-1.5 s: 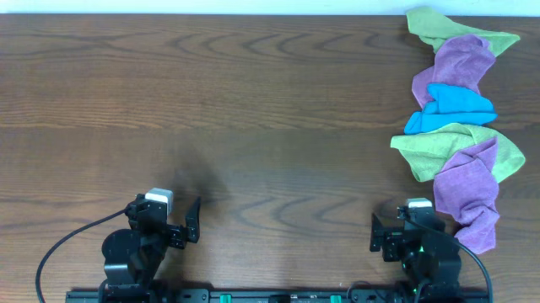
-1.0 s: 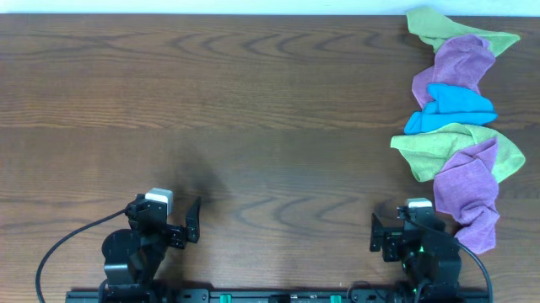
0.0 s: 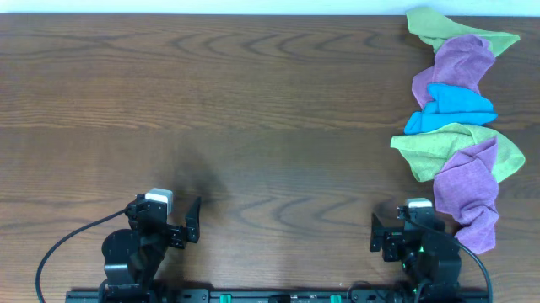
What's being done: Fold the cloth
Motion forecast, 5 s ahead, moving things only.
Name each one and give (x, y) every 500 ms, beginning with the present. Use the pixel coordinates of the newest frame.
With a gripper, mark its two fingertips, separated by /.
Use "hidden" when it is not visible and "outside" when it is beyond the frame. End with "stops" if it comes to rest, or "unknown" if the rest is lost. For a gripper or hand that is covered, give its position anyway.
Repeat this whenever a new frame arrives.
purple cloth: (469, 192) (469, 192) (469, 192) (469, 189) (468, 185) (465, 178) (417, 172) (305, 166) (276, 133) (255, 150) (260, 162)
robot's right gripper: (374, 216)/(417, 213) (382, 193)/(423, 200) (433, 189)/(453, 222) (458, 191)/(474, 231) (469, 196)/(488, 237) (472, 209)/(472, 209) (430, 123)/(430, 123) (308, 134)/(308, 134) (294, 115)/(294, 115) (271, 132)/(280, 135) (287, 163)/(318, 170)

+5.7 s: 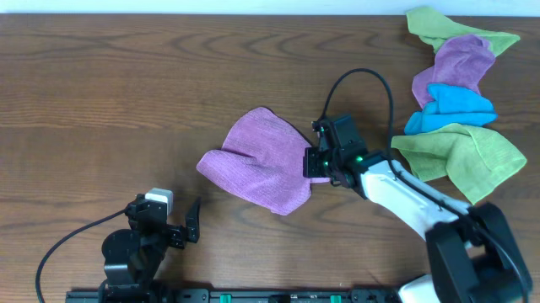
purple cloth: (260, 162) (257, 157) (272, 145) stops
robot's left gripper: (159, 191)/(199, 199) (159, 191)/(199, 199) (159, 191)/(199, 199) (159, 191)/(199, 199) (159, 191)/(199, 199) (159, 190)/(198, 198) (202, 206)/(226, 213) (193, 189)/(216, 189) (192, 155)/(220, 151) (204, 150)/(235, 151) (212, 164)/(242, 165)
robot's right gripper: (306, 161)/(306, 161) (305, 152)/(305, 152) (332, 95)/(339, 96) (294, 114)/(304, 114) (313, 155)/(335, 160) (334, 195)/(366, 194) (331, 212)/(360, 210) (330, 212)/(359, 209) (328, 209)/(358, 205) (327, 209)/(359, 202) (327, 207)/(359, 200)

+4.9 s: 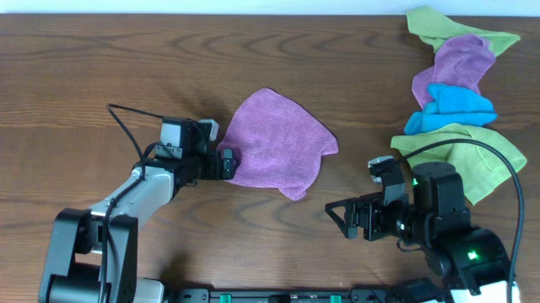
purple cloth: (273, 145) (281, 149) (284, 151) (283, 152) (283, 152) (283, 152) (283, 152) (282, 152) (272, 150) (256, 147) (250, 147)
robot's left gripper: (209, 161)/(239, 162) (231, 178)/(256, 175) (254, 158)/(267, 155) (231, 159)/(253, 152) (235, 121)/(255, 118) (258, 108)/(259, 108) (260, 100)/(261, 100) (259, 109)/(259, 109) (230, 115)/(231, 115) (200, 125)/(201, 125) (193, 127)/(193, 127)
robot's right gripper: (327, 208)/(359, 200) (327, 205)/(358, 197) (328, 204)/(360, 197) (330, 198)/(364, 192) (337, 185)/(354, 183) (340, 184)/(352, 183) (356, 187)/(356, 187) (357, 191)/(359, 190) (361, 188)/(366, 187) (338, 168)/(342, 168) (297, 171)/(321, 173)

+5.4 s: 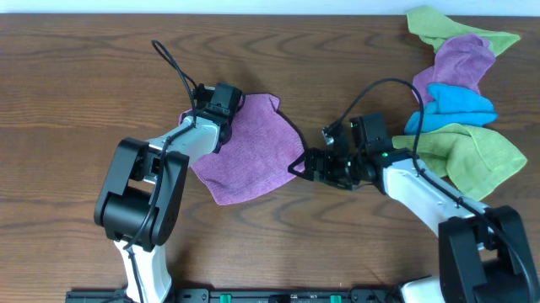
purple cloth: (245, 147) (244, 147) (243, 146) (247, 148) (255, 154) (261, 157) (263, 158) (263, 158) (263, 158) (265, 161) (274, 171)
robot's left gripper: (193, 127)/(193, 127) (193, 127)/(193, 127) (193, 127)/(193, 127) (193, 131)/(193, 131) (203, 158)/(204, 158) (215, 177)/(215, 177) (220, 179)/(221, 179) (220, 179)/(221, 179) (220, 179)/(221, 179) (220, 180)/(221, 180) (220, 204)/(221, 204)
robot's right gripper: (289, 169)/(313, 177) (278, 167)/(301, 181) (273, 142)/(292, 159) (302, 100)/(312, 111) (314, 104)/(318, 109) (311, 109)/(322, 119) (333, 96)/(333, 96) (321, 126)/(321, 126) (318, 144)/(318, 144) (316, 146)/(316, 146) (336, 125)/(336, 125)

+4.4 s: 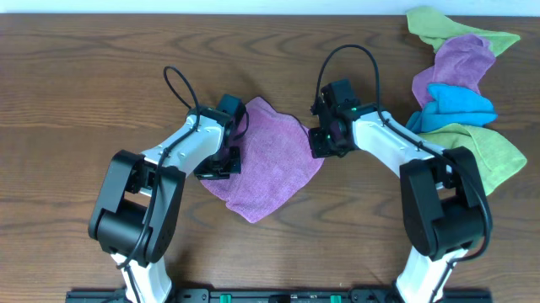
purple cloth: (263, 158) (273, 171) (274, 173) (277, 171) (283, 162) (282, 160) (282, 160) (282, 164) (281, 175) (280, 180) (280, 180)
robot's left gripper: (220, 179)/(221, 179) (220, 203)/(220, 203) (221, 203)/(222, 203) (228, 196)/(229, 195) (237, 173)/(238, 173) (253, 113)/(254, 113) (262, 115)/(263, 115) (269, 135)/(270, 135) (267, 163)/(267, 163) (262, 125)/(263, 125) (232, 112)/(250, 109)
robot's right gripper: (317, 148)/(317, 148) (328, 128)/(328, 128) (349, 117)/(349, 117) (328, 123)/(353, 124) (343, 134)/(368, 130) (355, 134)/(355, 134) (353, 133)/(353, 133) stops

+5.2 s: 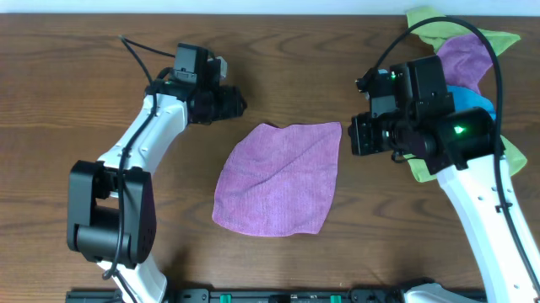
purple cloth: (280, 180) (280, 180) (285, 175) (292, 168) (294, 165) (293, 165) (285, 165) (262, 167) stops
robot's left gripper: (226, 111)/(247, 107) (221, 151)/(237, 146) (233, 159)/(250, 152) (264, 128)/(278, 125) (273, 126)/(284, 124) (262, 147)/(263, 147) (245, 163)/(245, 163) (201, 169)/(201, 169) (204, 171)/(205, 171) (200, 186)/(201, 186) (201, 202)/(201, 202)
robot's right gripper: (350, 131)/(350, 131) (349, 132)/(349, 132) (348, 131)/(348, 131) (348, 131)/(348, 131) (348, 131)/(348, 131) (352, 132)/(352, 132) (344, 148)/(344, 148) (319, 144)/(319, 144) (315, 158)/(315, 158) (321, 155)/(321, 155) (310, 135)/(310, 135)

